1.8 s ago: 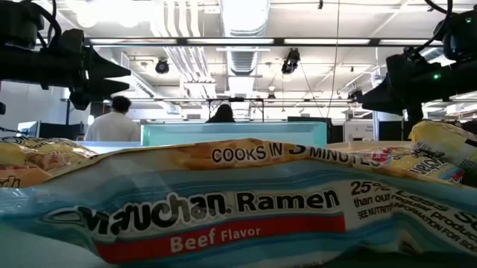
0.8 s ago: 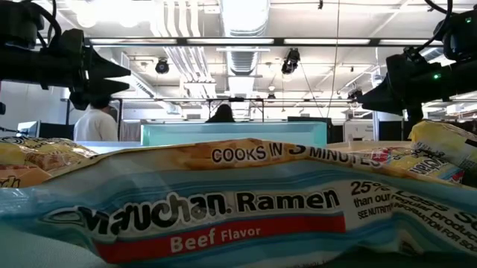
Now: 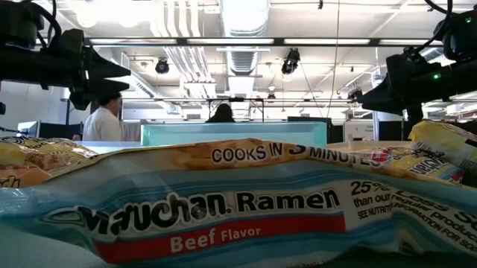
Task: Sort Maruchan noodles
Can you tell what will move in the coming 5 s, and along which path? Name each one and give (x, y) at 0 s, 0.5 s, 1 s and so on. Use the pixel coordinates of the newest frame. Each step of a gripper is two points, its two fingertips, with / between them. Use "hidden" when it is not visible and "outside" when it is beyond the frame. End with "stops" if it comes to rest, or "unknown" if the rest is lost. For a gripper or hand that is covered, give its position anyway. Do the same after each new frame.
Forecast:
robot's right gripper: (357, 114)/(361, 118) (357, 114)/(361, 118) (357, 114)/(361, 118) (356, 110)/(360, 114) (354, 100)/(358, 105) (355, 93)/(359, 101) stops

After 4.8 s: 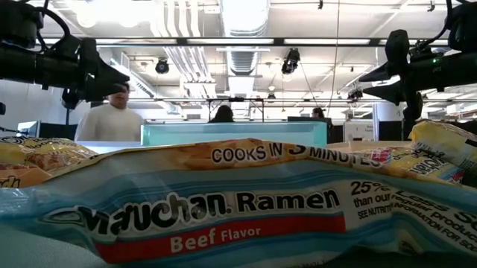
robot's left gripper: (124, 88)/(130, 79) (125, 89)/(131, 80) (126, 87)/(132, 75) (141, 82)/(147, 68) (159, 97)/(167, 84) (186, 104)/(195, 92) (212, 120)/(223, 109) (217, 131)/(229, 119) (211, 139)/(224, 127) (198, 145)/(212, 135) (195, 155)/(210, 146)
robot's right gripper: (355, 94)/(359, 102) (355, 94)/(359, 102) (354, 87)/(357, 96) (343, 72)/(347, 81) (332, 86)/(338, 92) (324, 96)/(331, 103) (311, 106)/(318, 113) (305, 120)/(312, 126) (288, 116)/(293, 121) (273, 135)/(278, 137) (261, 157)/(266, 159)

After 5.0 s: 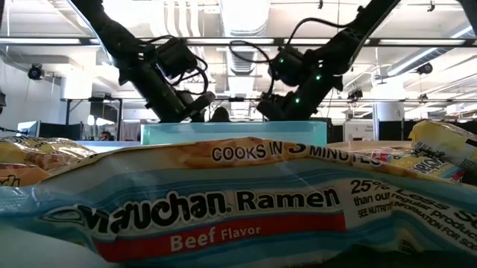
robot's left gripper: (195, 155)/(210, 146) (212, 153)/(226, 142) (220, 153)/(233, 142) (226, 147)/(236, 137) (231, 141)/(232, 141) (231, 142)/(231, 142) (233, 138)/(233, 138) (233, 130)/(233, 130) (216, 116)/(216, 116) (221, 128)/(221, 128) (221, 128)/(226, 122)
robot's right gripper: (261, 157)/(266, 159) (268, 167)/(273, 169) (269, 168)/(273, 169) (264, 165)/(267, 165) (261, 161)/(265, 162) (259, 136)/(261, 138) (267, 125)/(273, 129) (275, 106)/(281, 111) (279, 106)/(284, 111) (266, 129)/(273, 134) (263, 163)/(268, 166)

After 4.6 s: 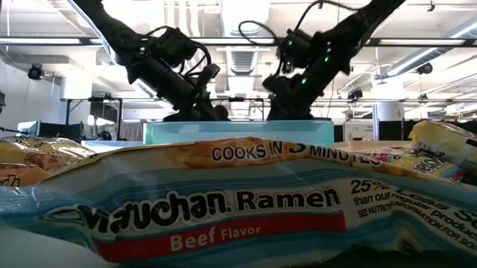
robot's left gripper: (223, 126)/(223, 126) (221, 128)/(227, 120) (218, 137)/(227, 127) (215, 142)/(225, 130) (215, 136)/(230, 128) (219, 157)/(234, 153) (205, 157)/(223, 153) (222, 155)/(241, 146) (226, 154)/(243, 145) (233, 155)/(236, 153) (227, 141)/(228, 140)
robot's right gripper: (262, 136)/(269, 141) (264, 169)/(269, 171) (265, 182)/(268, 183) (266, 183)/(269, 184) (266, 183)/(269, 184) (267, 184)/(270, 185) (269, 185)/(271, 186) (270, 185)/(272, 186) (268, 184)/(271, 185) (265, 170)/(267, 172) (269, 146)/(271, 148)

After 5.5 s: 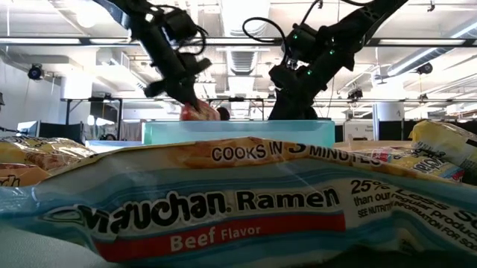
red ramen packet: (200, 118) (156, 111) (130, 138) (129, 140) stops
robot's left gripper: (195, 108)/(195, 108) (156, 107)/(156, 107) (142, 136)/(142, 136) (144, 135)/(143, 138) (159, 111)/(162, 114) (222, 97)/(227, 90) (243, 128)/(250, 123) (242, 146)/(248, 143) (238, 168)/(245, 166) (232, 178)/(237, 177) (223, 182)/(229, 182)
robot's right gripper: (267, 126)/(269, 128) (270, 134)/(272, 136) (270, 137)/(272, 139) (270, 137)/(272, 139) (275, 138)/(277, 139) (284, 141)/(286, 142) (289, 164)/(290, 163) (279, 159)/(280, 159) (277, 136)/(279, 137) (279, 135)/(285, 138) (278, 136)/(286, 143)

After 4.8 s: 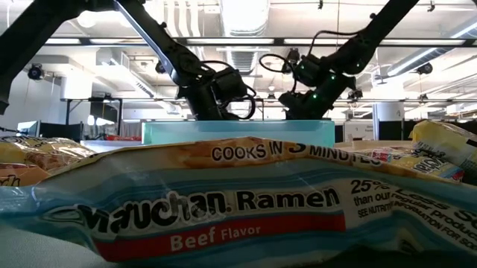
robot's left gripper: (226, 181)/(231, 181) (223, 182)/(228, 182) (223, 182)/(228, 182) (224, 182)/(230, 181) (227, 179)/(232, 178) (236, 156)/(241, 154) (259, 137)/(263, 134) (261, 134)/(266, 131) (262, 134)/(266, 130) (251, 112)/(255, 109) (216, 68)/(219, 65)
robot's right gripper: (279, 141)/(288, 146) (274, 137)/(282, 144) (268, 145)/(275, 153) (264, 145)/(271, 154) (271, 153)/(271, 154) (270, 134)/(270, 134) (280, 106)/(280, 106) (309, 85)/(309, 85) (314, 89)/(314, 89) (321, 68)/(321, 69) (330, 77)/(330, 77)

